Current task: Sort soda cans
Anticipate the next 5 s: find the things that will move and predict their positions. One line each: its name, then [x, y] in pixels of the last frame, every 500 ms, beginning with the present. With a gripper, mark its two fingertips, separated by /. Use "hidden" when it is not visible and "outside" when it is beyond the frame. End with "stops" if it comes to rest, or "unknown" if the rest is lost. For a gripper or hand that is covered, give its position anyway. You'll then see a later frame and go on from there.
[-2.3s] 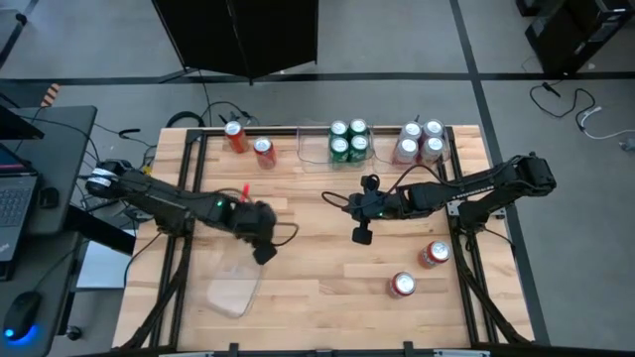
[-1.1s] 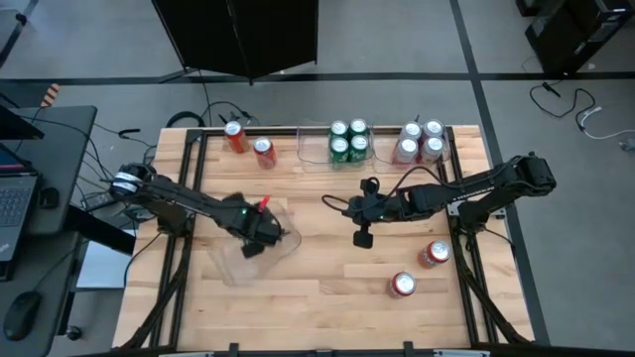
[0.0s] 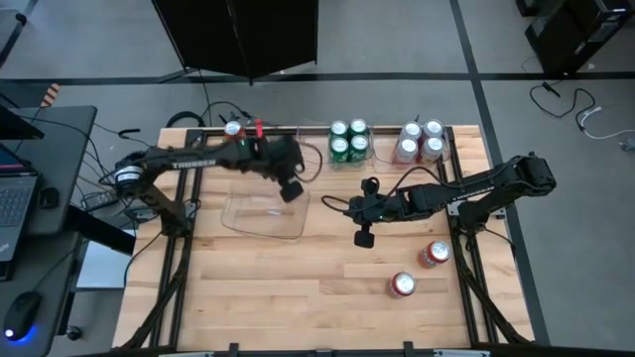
robot's left gripper: [296, 176]/[296, 176] [263, 137]/[264, 138] [259, 137]/[269, 150] [258, 138]/[269, 151] [258, 135]/[268, 149] [256, 141]/[266, 154] [264, 140]/[272, 151] [266, 136]/[271, 145] [270, 136]/[270, 137] [262, 131]/[266, 138] [263, 131]/[273, 145]

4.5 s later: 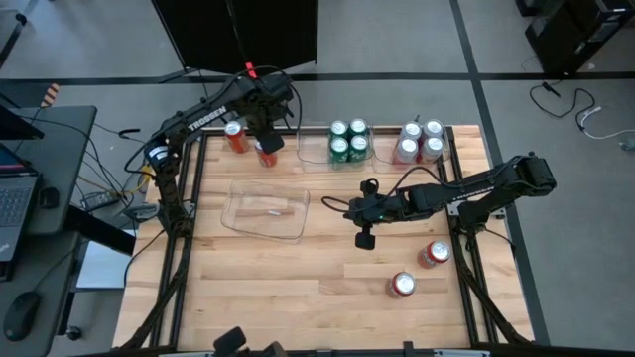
red soda can: [266, 152] [266, 152] [266, 152] [266, 153] [267, 153] [270, 154] [273, 155] [278, 161] [285, 180] [290, 197] [296, 200]
robot's left gripper: [262, 132]/[265, 137] [263, 131]/[273, 145] [261, 133]/[272, 146] [259, 143]/[269, 155] [261, 144]/[270, 157] [264, 146]/[272, 156] [266, 141]/[273, 151] [270, 147]/[276, 159] [275, 162]/[278, 177] [278, 184]/[278, 199] [286, 187]/[285, 202]

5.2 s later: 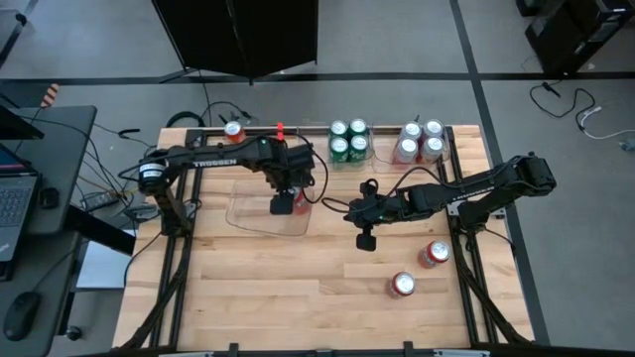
robot's left gripper: [291, 185]/[290, 200] [295, 186]/[295, 200] [300, 181]/[300, 199] [294, 179]/[293, 197] [287, 171]/[287, 177] [271, 163]/[271, 164] [239, 148]/[239, 149] [233, 143]/[234, 143] [234, 146]/[238, 150] [224, 133]/[238, 149] [226, 126]/[240, 140]
robot's right gripper: [345, 220]/[345, 220] [343, 219]/[343, 219] [343, 219]/[343, 219] [330, 217]/[330, 217] [318, 201]/[318, 201] [311, 190]/[311, 190] [304, 191]/[304, 191] [309, 195]/[309, 194] [310, 198]/[310, 197] [309, 203]/[310, 201] [311, 205]/[311, 203]

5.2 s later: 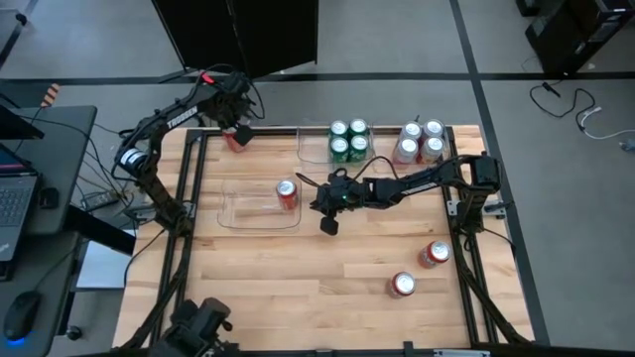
red soda can: [233, 138] [233, 138] [233, 138] [234, 139] [237, 138] [244, 141] [255, 161] [263, 188] [267, 193] [272, 192] [273, 192]
robot's left gripper: [227, 123]/[242, 137] [228, 123]/[242, 137] [223, 120]/[237, 134] [226, 126]/[240, 139] [228, 132]/[239, 144] [239, 128]/[247, 142] [245, 145]/[250, 162] [258, 178]/[259, 196] [264, 179]/[264, 197] [270, 180]/[269, 197] [270, 179]/[269, 200]

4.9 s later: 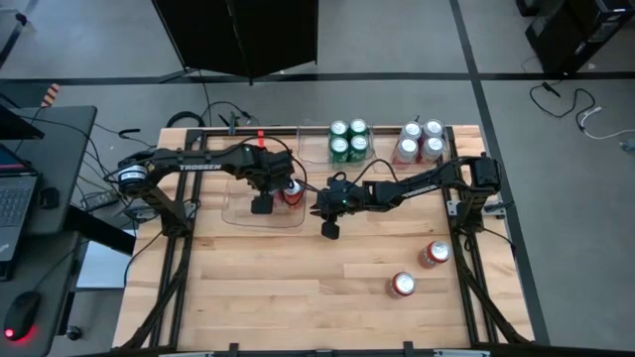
red soda can: [434, 255] [434, 255] [434, 255] [434, 255] [434, 255] [434, 255] [434, 255] hidden hidden [377, 216] [339, 209]
robot's left gripper: [271, 180]/[270, 199] [265, 175]/[264, 198] [262, 170]/[263, 194] [270, 179]/[272, 203] [286, 196]/[283, 220] [298, 199]/[297, 219] [298, 203]/[298, 215] [298, 205]/[297, 216] [297, 207]/[296, 218] [289, 208]/[288, 220] [275, 199]/[275, 210]
robot's right gripper: [311, 213]/[311, 209] [311, 213]/[311, 209] [307, 203]/[307, 201] [305, 189]/[305, 189] [313, 190]/[313, 190] [365, 232]/[365, 231] [418, 243]/[422, 231] [437, 260]/[442, 235] [441, 264]/[445, 242] [415, 245]/[418, 225] [349, 215]/[349, 194]

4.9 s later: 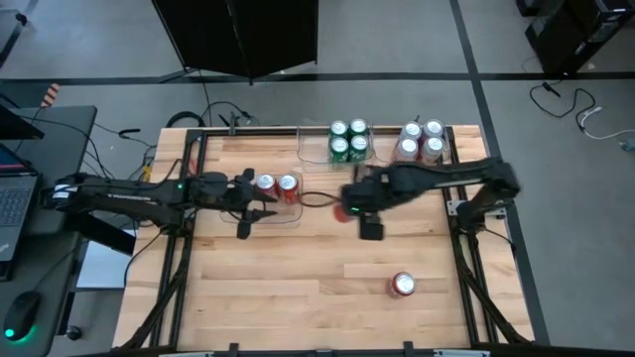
clear plastic bin: [261, 198] [261, 198] [263, 199] [285, 208] stops
red soda can: [289, 189] [289, 189] [290, 189] hidden hidden hidden [304, 187] stops
red soda can: [267, 189] [267, 189] [269, 189] [284, 199] stops
red soda can: [346, 210] [312, 205] [293, 199] [316, 205] stops
robot's left gripper: [278, 201]/[278, 213] [263, 191]/[264, 203] stops
robot's right gripper: [364, 217]/[365, 197] [313, 212]/[311, 191] [308, 205]/[305, 187] [327, 211]/[325, 193] [326, 209]/[324, 192] [324, 210]/[322, 189] [331, 204]/[330, 184] [354, 210]/[354, 209] [390, 268]/[390, 268] [402, 289]/[404, 273] [405, 292]/[408, 267]

